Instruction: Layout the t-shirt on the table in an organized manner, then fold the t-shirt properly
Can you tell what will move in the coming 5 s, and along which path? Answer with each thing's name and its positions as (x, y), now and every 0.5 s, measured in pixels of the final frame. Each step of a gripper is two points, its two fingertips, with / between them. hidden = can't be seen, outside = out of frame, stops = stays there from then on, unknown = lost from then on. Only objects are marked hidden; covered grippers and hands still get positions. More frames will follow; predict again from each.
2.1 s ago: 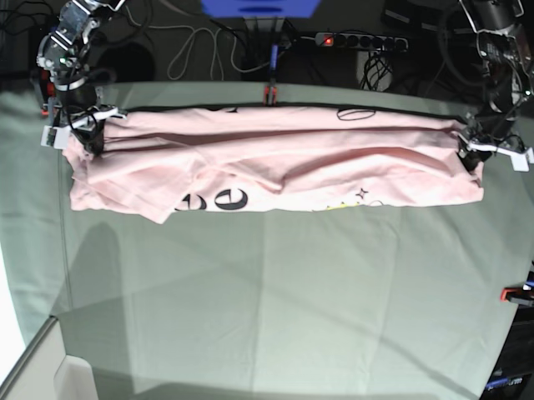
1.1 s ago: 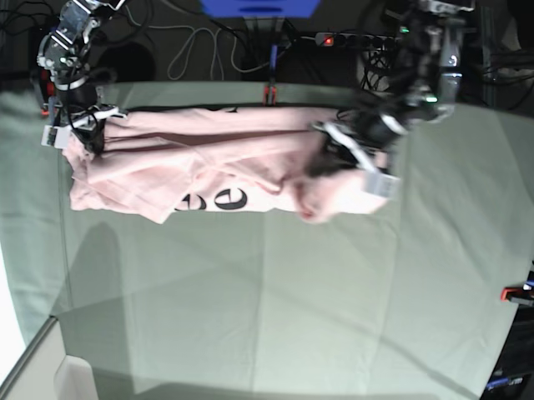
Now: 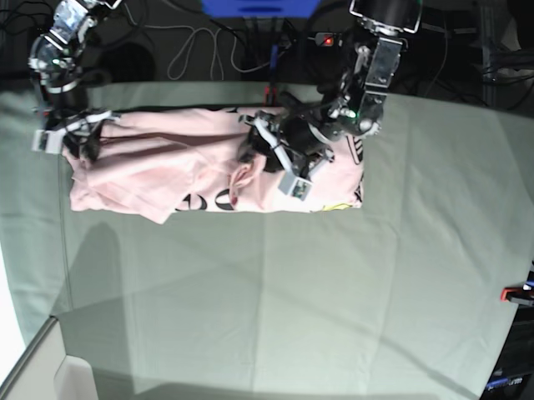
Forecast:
pink printed t-shirt: (217, 161) (217, 161) (217, 161) (217, 161) (217, 161) (217, 161) (217, 161) (217, 161) (217, 162) (217, 163) (251, 165)
robot's left gripper: (265, 165)/(242, 156) (250, 174)/(213, 152) (275, 179)/(237, 161) (364, 198)/(326, 195) (410, 209)/(374, 213) (418, 205)/(382, 211) (418, 196)/(382, 202) (425, 192)/(391, 199) (428, 182)/(395, 189) (456, 172)/(424, 182) (481, 145)/(451, 158)
robot's right gripper: (91, 158)/(77, 154) (91, 177)/(70, 173) (141, 180)/(119, 180) (118, 149)/(99, 148) (119, 132)/(102, 131) (113, 136)/(88, 134) (79, 160)/(55, 155) (90, 154)/(67, 150) (103, 154)/(91, 153) (93, 170)/(90, 170) (201, 164)/(198, 166)

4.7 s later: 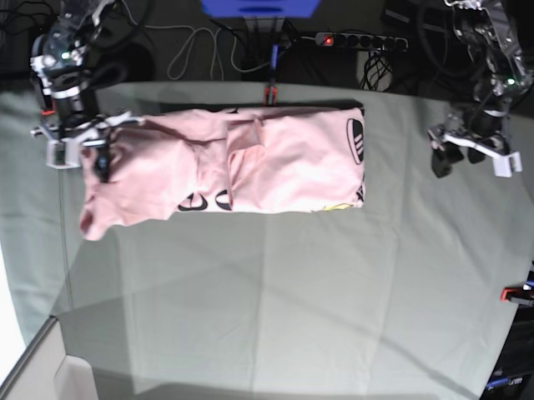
pink printed t-shirt: (222, 164) (270, 165) (285, 161) (286, 161) (286, 160) (286, 160) (286, 160) (286, 160) (286, 158) (294, 159) (305, 160)
robot's left gripper: (470, 161)/(439, 172) (483, 133)/(453, 145) (497, 113)/(469, 126) (495, 102)/(468, 115) (491, 104)/(463, 118) (433, 148)/(398, 155) (353, 168)/(315, 165) (353, 158)/(316, 155) (348, 151)/(320, 150) (363, 148)/(360, 148) (358, 147)/(355, 148)
robot's right gripper: (109, 176)/(106, 176) (242, 165)/(238, 167) (326, 152)/(323, 154) (333, 161)/(329, 165) (352, 169)/(324, 199) (239, 171)/(206, 187) (188, 170)/(153, 181) (181, 158)/(147, 168) (182, 152)/(148, 162) (183, 141)/(149, 151) (184, 137)/(150, 147)

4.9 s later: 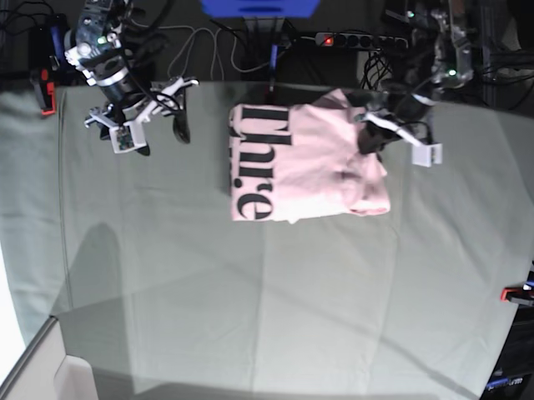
pink printed t-shirt: (305, 160) (302, 160) (300, 159) (295, 159) (287, 165) (257, 194) (218, 212) stops
robot's left gripper: (366, 148)/(363, 149) (365, 140)/(342, 143) (397, 158)/(370, 162) (362, 163)/(336, 166) (347, 171)/(341, 171) (278, 254)/(273, 249) (200, 257)/(197, 250) (212, 269)/(202, 240) (261, 361)/(234, 339) (470, 254)/(439, 252) outside/(515, 104)
robot's right gripper: (184, 137)/(151, 147) (184, 132)/(151, 142) (184, 134)/(151, 144) (184, 135)/(151, 146) (160, 144)/(126, 153) (112, 142)/(79, 146) (81, 127)/(50, 126) (84, 127)/(52, 126) (84, 118)/(52, 118) (126, 152)/(121, 153) (190, 164)/(186, 166)

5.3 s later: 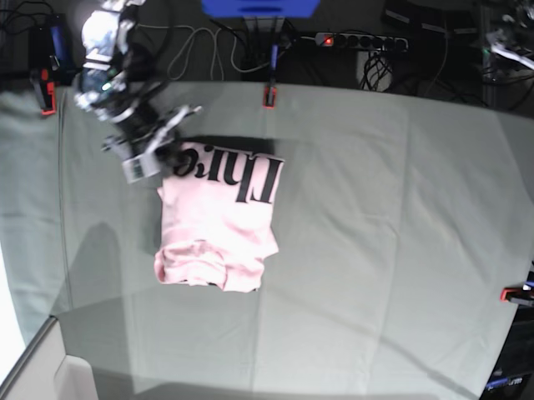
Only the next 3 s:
robot's left gripper: (527, 63)/(502, 70) (505, 24)/(486, 29) (443, 3)/(443, 3) (394, 5)/(394, 5) (412, 10)/(412, 10) (419, 11)/(418, 11) (355, 7)/(355, 7)
robot's right gripper: (175, 162)/(171, 163) (93, 173)/(90, 173) (40, 95)/(37, 94) (37, 76)/(34, 74) (54, 46)/(52, 46) (61, 28)/(58, 27) outside

